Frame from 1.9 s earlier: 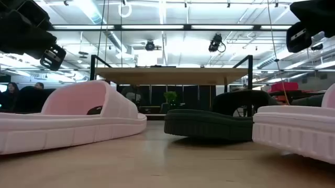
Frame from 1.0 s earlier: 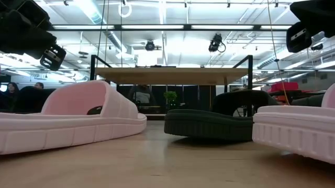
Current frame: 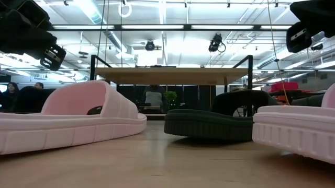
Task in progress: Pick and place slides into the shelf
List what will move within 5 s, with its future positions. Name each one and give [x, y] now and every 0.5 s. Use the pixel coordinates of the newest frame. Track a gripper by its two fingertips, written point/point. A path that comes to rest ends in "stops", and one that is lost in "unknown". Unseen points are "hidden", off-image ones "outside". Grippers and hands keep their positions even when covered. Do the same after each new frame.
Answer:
pink slide sandal: [71, 119] [71, 119] [71, 119] [71, 119] [71, 119] [71, 119] [71, 119] [71, 119] [71, 119] [71, 119] [88, 118]
robot's left gripper: [53, 40]/[50, 38] [53, 40]/[50, 38] [53, 40]/[50, 38] [53, 40]/[50, 38] [53, 40]/[50, 38] [53, 40]/[50, 38] [53, 40]/[50, 38] [61, 31]/[59, 29] outside [96, 8]/outside [110, 101]/[98, 108]

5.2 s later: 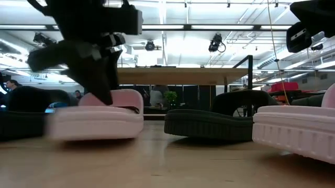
pink slide sandal: [96, 117] [108, 115] [118, 61] [125, 29] [131, 36] [132, 43] [123, 51] [115, 59] stops
wooden shelf with black frame: [171, 88] [171, 88] [171, 88] [171, 88] [171, 88] [170, 88] [167, 88] [164, 88] stops
robot's left gripper: [117, 95]/[111, 103] [124, 96]/[124, 97] [133, 47]/[133, 47] outside [142, 20]/[142, 20] [128, 41]/[128, 41] [122, 56]/[122, 56] [119, 58]/[120, 61] [120, 56]/[121, 62] [136, 15]/[138, 17] outside
robot's right gripper: [294, 5]/[292, 6] [294, 5]/[292, 7] [294, 5]/[292, 7] [294, 5]/[292, 6] [294, 8]/[292, 9] [294, 9]/[292, 10] [294, 9]/[292, 10] [294, 9]/[292, 10] [294, 9]/[292, 10] [293, 9]/[292, 9] outside

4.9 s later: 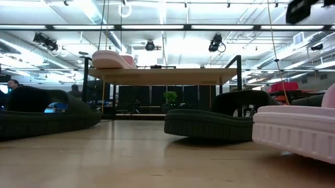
pink slide sandal: [301, 128] [301, 128] [301, 128] [301, 128] [302, 128] [303, 128] [302, 125] [301, 126] [308, 126] [318, 124] [322, 125]
robot's right gripper: outside outside outside outside outside outside/[330, 78] outside/[313, 80] outside/[312, 83] outside outside outside

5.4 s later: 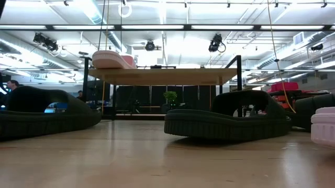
pink slide sandal: [325, 126] [325, 126] [325, 126] [325, 126] [325, 126] [324, 138] [324, 142] [325, 138] [324, 138] [327, 80] [299, 53]
black slide sandal: [228, 118] [228, 118] [228, 118] [228, 118] [228, 118] [228, 118] [228, 118] [228, 118] [228, 118] [228, 118] [216, 118]
black slide sandal: [314, 112] [314, 112] [314, 112] [314, 112] [314, 112] [314, 112] [314, 112] hidden hidden [310, 113] [307, 113]
robot's left gripper: outside [328, 34]/[333, 43] [330, 18]/[324, 30] outside outside outside outside outside outside outside outside

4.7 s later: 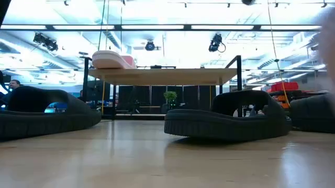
pink slide sandal: [329, 57] [273, 45] [191, 17] [159, 52] [149, 58] [148, 60] stops
black slide sandal: [228, 118] [211, 117] [204, 117] stops
robot's left gripper: outside outside outside [167, 35]/[167, 36] [148, 48]/[148, 49] [138, 51]/[139, 54] [154, 39]/[152, 39] [125, 20]/[120, 17] [101, 20]/[98, 14] [154, 65]/[153, 68] [199, 71]/[197, 78]
robot's right gripper: outside outside outside outside outside outside outside outside outside outside outside/[329, 61]

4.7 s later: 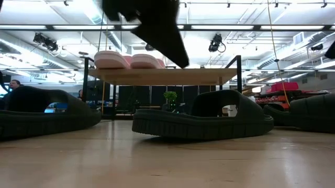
black slide sandal: [204, 117] [204, 117] [207, 118] [213, 113] [211, 68] [208, 22] [194, 31] [180, 51] [174, 58] stops
robot's left gripper: [186, 62]/[187, 66] [200, 87]/[195, 97] [215, 85]/[216, 93] [224, 97]/[227, 103] [221, 57]/[222, 57] outside [180, 37]/[181, 37] [170, 54]/[171, 55] [170, 57]/[172, 60] [171, 46]/[175, 51] [157, 15]/[158, 7]
robot's right gripper: outside/[329, 57] outside/[328, 61] outside/[328, 61] outside/[328, 60] outside/[334, 60] outside outside outside outside outside outside

